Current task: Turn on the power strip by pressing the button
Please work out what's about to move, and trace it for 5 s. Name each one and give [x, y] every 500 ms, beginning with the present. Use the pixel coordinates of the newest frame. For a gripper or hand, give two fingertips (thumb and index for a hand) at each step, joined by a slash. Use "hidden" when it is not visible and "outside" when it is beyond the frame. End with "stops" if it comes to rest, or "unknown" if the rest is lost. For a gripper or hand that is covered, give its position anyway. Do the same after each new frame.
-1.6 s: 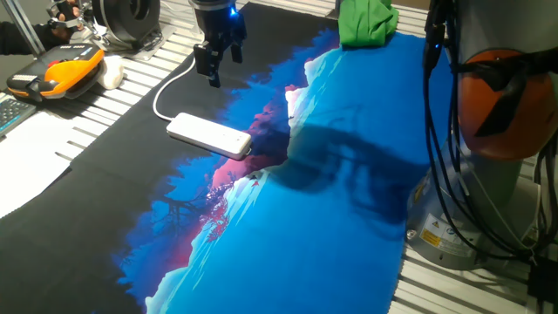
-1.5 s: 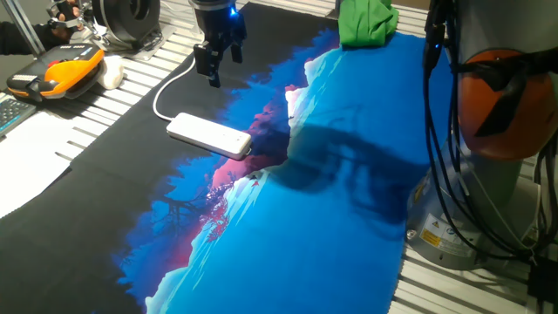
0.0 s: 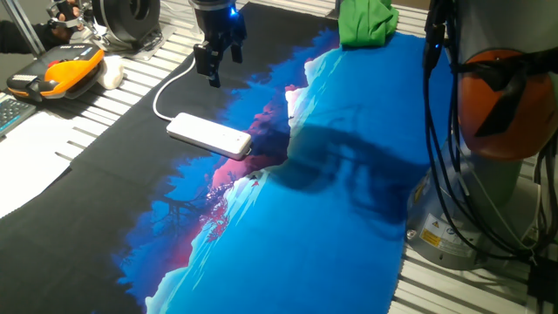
black robot gripper: [215, 85]/[238, 62] [215, 85]/[238, 62] [216, 85]/[238, 63] [219, 85]/[237, 68] [223, 84]/[235, 73] [228, 80]/[231, 78] [228, 80]/[231, 77] [227, 81]/[230, 78] [223, 92]/[226, 89] [216, 116]/[220, 113] [215, 135]/[223, 130]
operator's hand: [77, 12]/[80, 27] [77, 12]/[80, 27] [77, 12]/[80, 27] [77, 12]/[80, 27] [77, 12]/[80, 27] [76, 11]/[78, 26] outside outside outside outside [53, 18]/[51, 27]

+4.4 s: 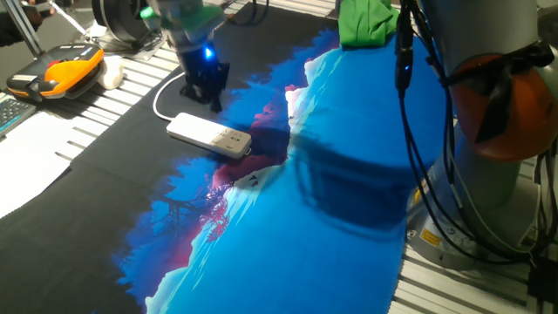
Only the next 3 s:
black robot gripper: [216, 112]/[220, 109] [216, 132]/[221, 127] [212, 150]/[227, 141] [210, 155]/[231, 144] [217, 144]/[229, 135] [226, 121]/[230, 119] [227, 101]/[232, 98]

